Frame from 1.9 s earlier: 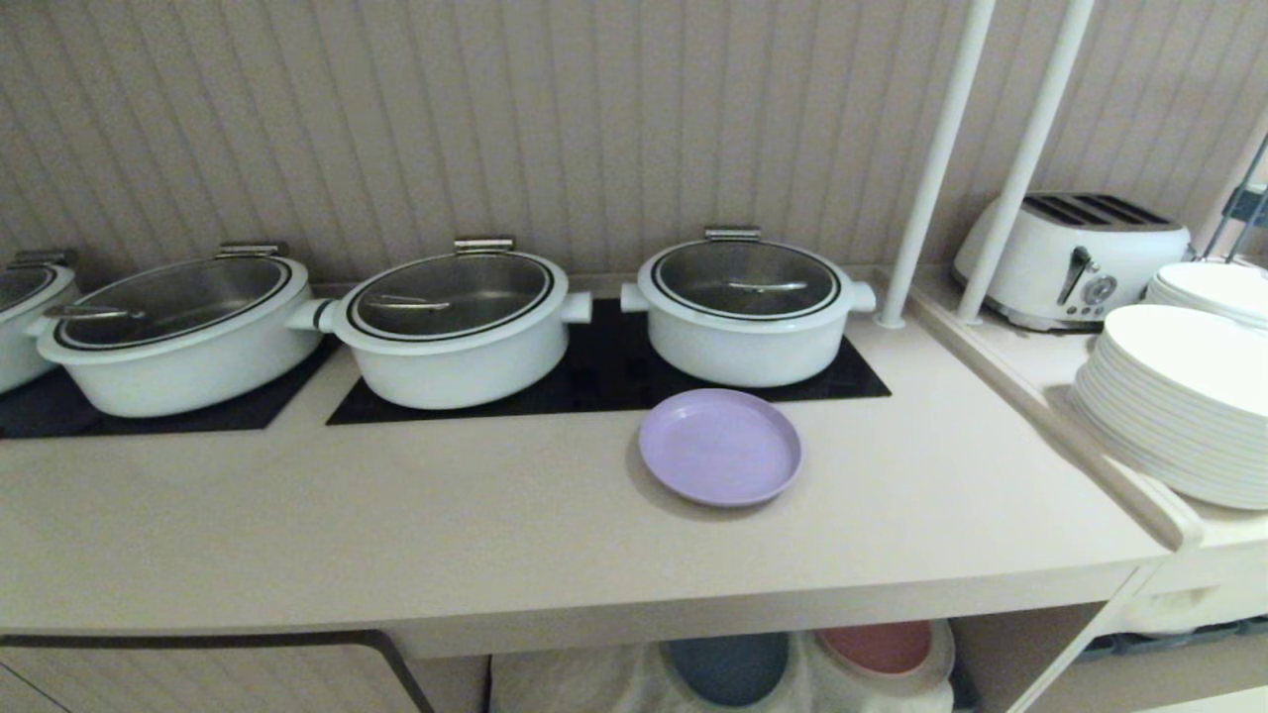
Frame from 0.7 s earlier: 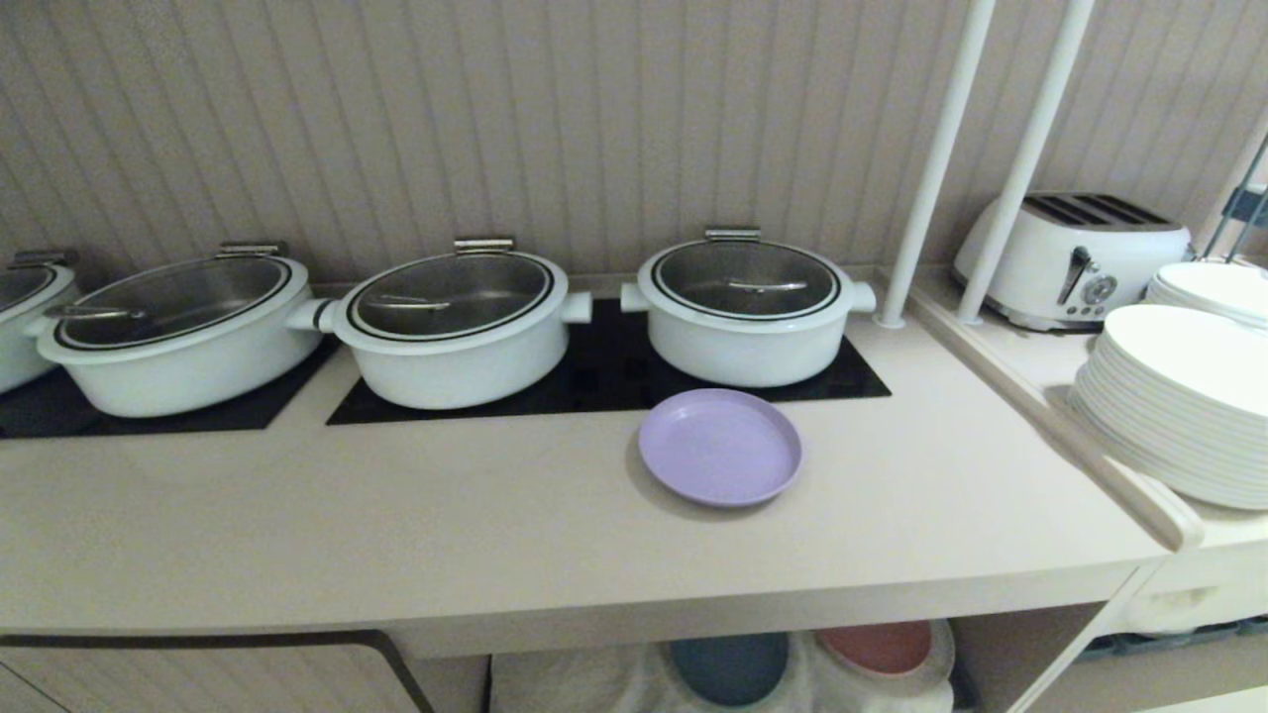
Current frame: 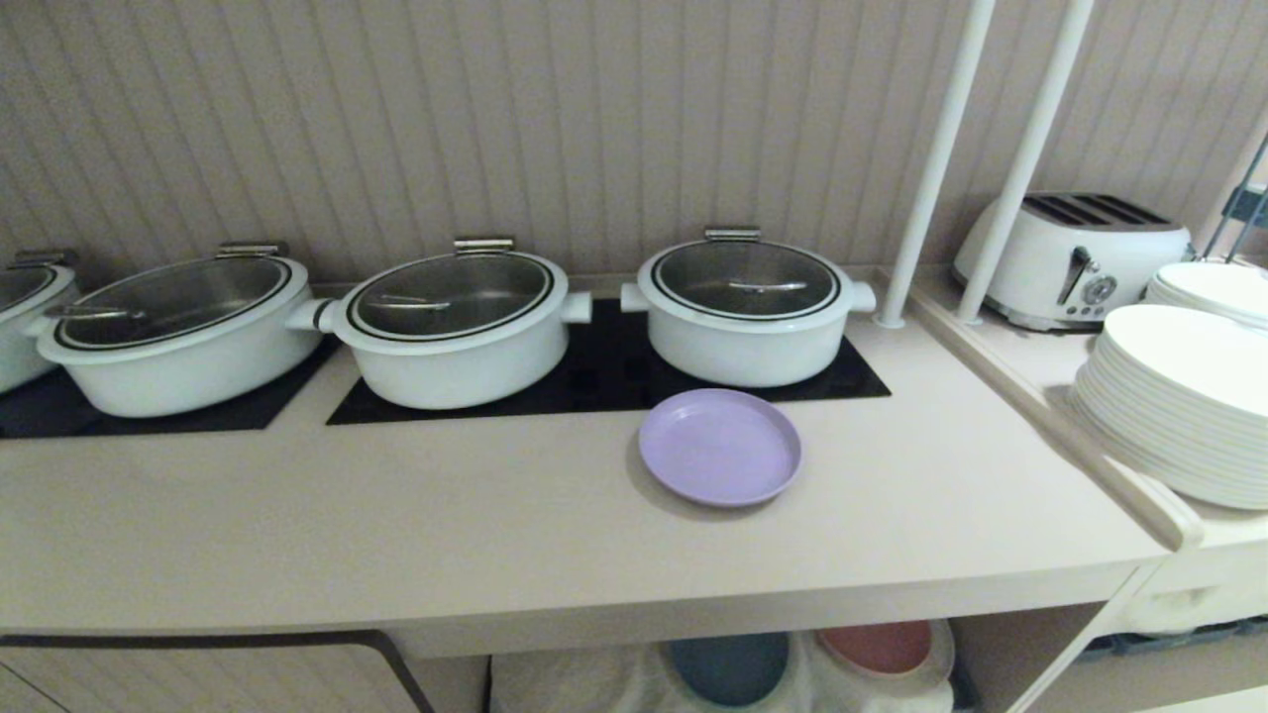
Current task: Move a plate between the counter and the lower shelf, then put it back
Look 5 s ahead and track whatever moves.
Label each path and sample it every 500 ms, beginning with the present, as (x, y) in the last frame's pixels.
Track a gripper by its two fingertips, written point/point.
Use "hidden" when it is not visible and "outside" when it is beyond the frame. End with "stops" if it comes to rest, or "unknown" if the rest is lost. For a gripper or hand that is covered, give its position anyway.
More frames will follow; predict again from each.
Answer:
robot's right gripper: outside outside (1214, 562)/(1217, 560) (1114, 546)/(1118, 544) (1024, 510)/(1028, 510) (927, 510)/(931, 510) (876, 471)/(880, 472) (852, 450)/(855, 450) (835, 464)/(837, 464) (817, 461)/(849, 461) (785, 457)/(838, 454)

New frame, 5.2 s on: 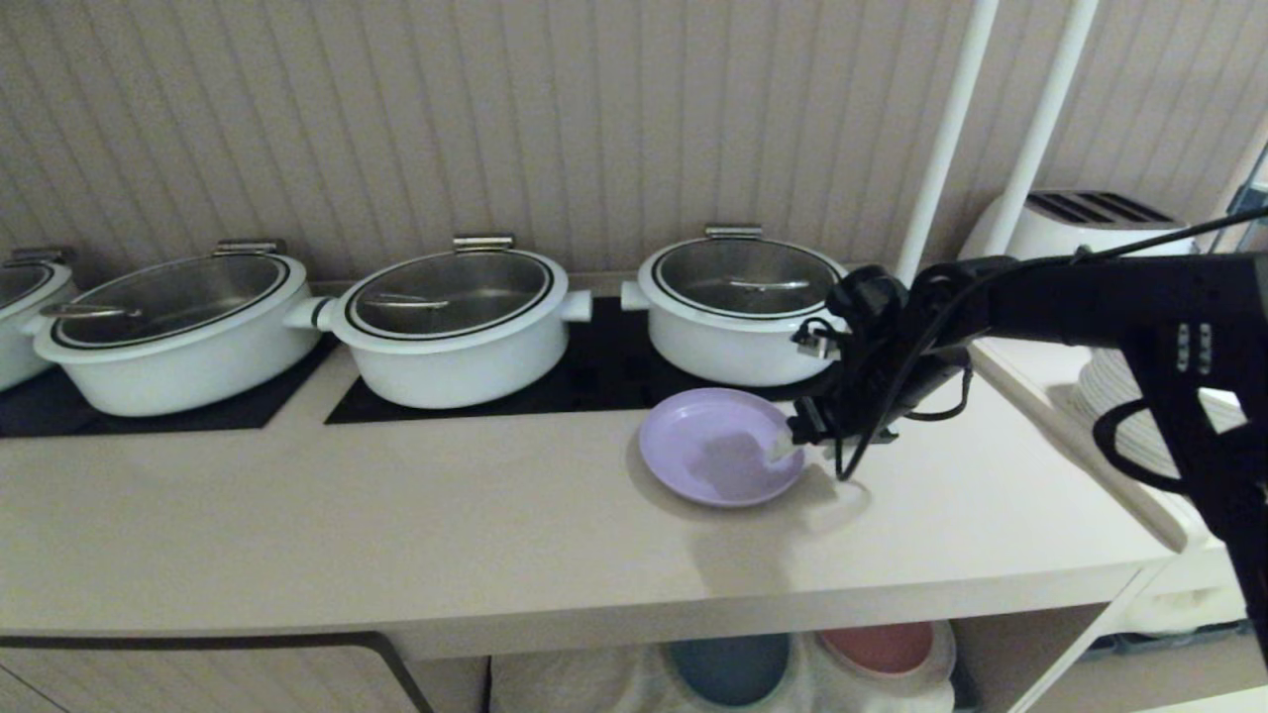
purple plate: (719, 448) (719, 448) (719, 448) (719, 448) (721, 471) (726, 495) (737, 495) (763, 483) (778, 459) (821, 473) (883, 519)
robot's right gripper: (773, 460)/(830, 456) (763, 468)/(825, 463) (762, 471)/(826, 466) (767, 472)/(822, 468) (793, 470)/(798, 470) (796, 470)/(800, 470) (807, 466)/(811, 466) (841, 457)/(845, 458) (856, 445)/(861, 446) (907, 454)/(912, 455) (984, 496)/(989, 497)

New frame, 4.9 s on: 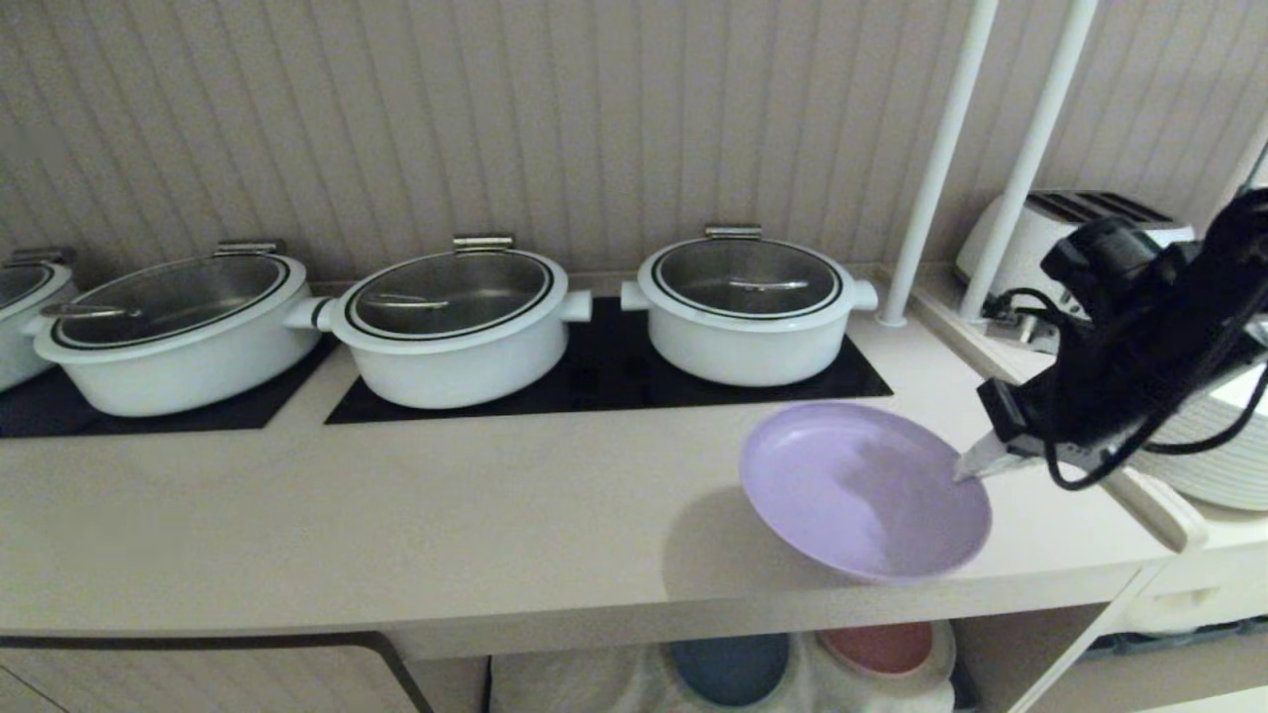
purple plate: (866, 491) (931, 595) (974, 688) (994, 711) (1007, 711) (1018, 711) stops
robot's right gripper: (962, 475)/(967, 477) (1042, 562)/(1048, 563) (1124, 681)/(1130, 682) outside outside outside outside outside outside outside outside

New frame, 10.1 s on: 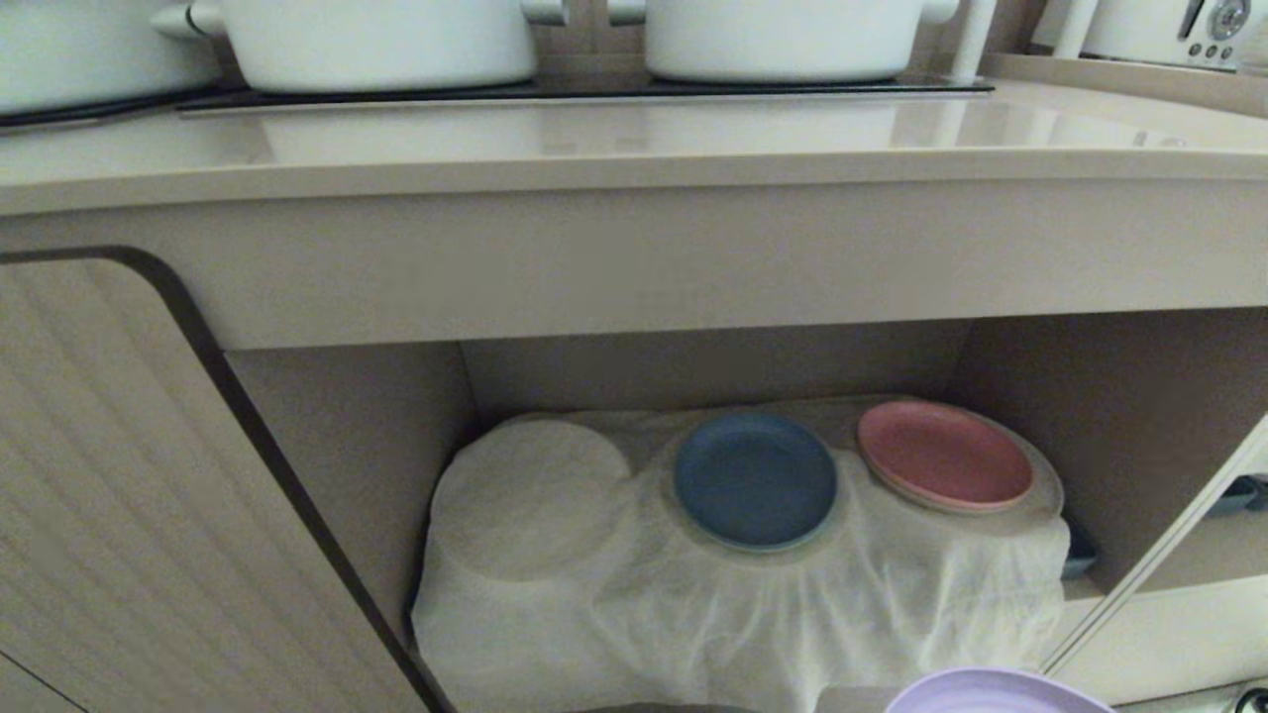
purple plate: (1022, 711) (1020, 711) (1022, 711) (1022, 711) (1020, 711) (1020, 711) (1009, 711) (980, 711) (936, 699) (896, 668) (871, 645)
robot's right gripper: outside outside outside outside outside outside outside outside (1060, 680)/(1065, 682) (1003, 656)/(1008, 657) (978, 634)/(983, 635)

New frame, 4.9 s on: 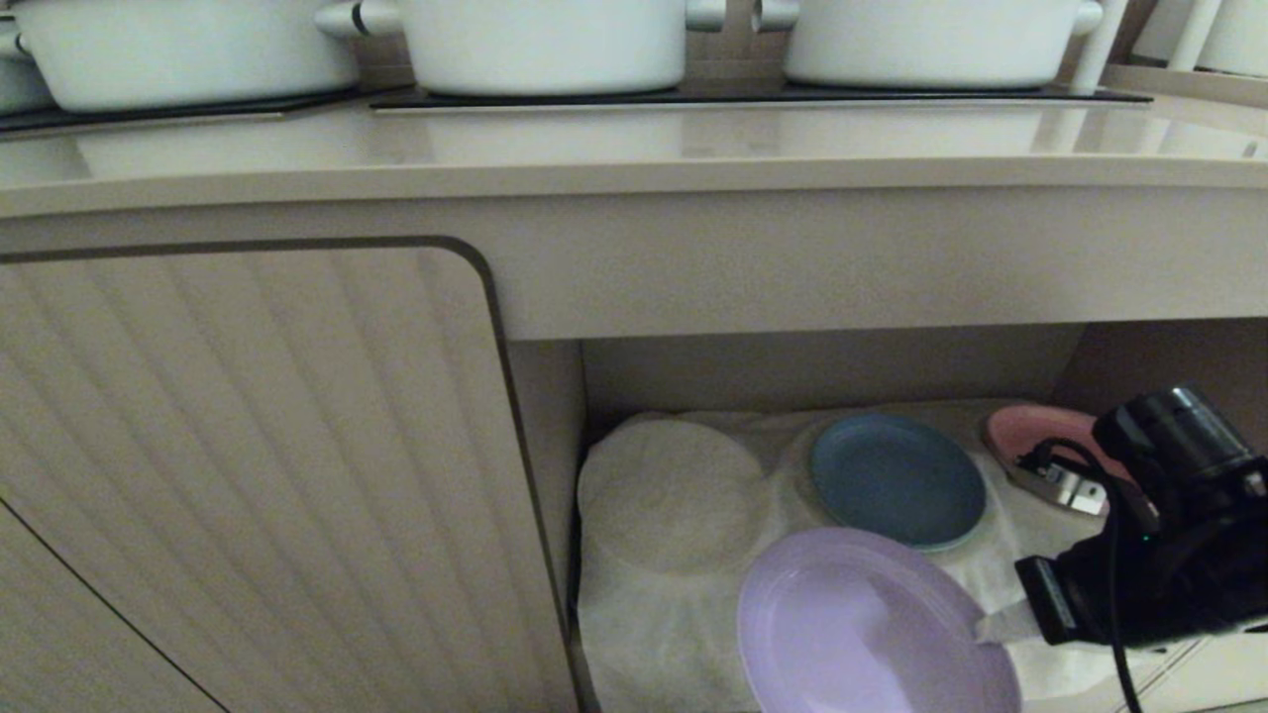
purple plate: (880, 650) (848, 632) (816, 616) (803, 599) (785, 576) (751, 550) (737, 521) (718, 517) (702, 509) stops
robot's right gripper: (982, 638)/(987, 639) (954, 620)/(959, 621) (915, 602)/(920, 603) (896, 588)/(901, 589) (878, 569)/(882, 570) (839, 547)/(844, 548) (821, 523)/(825, 525) (802, 523)/(806, 525) (785, 519)/(789, 520) (777, 508)/(781, 510) (779, 518)/(783, 520)

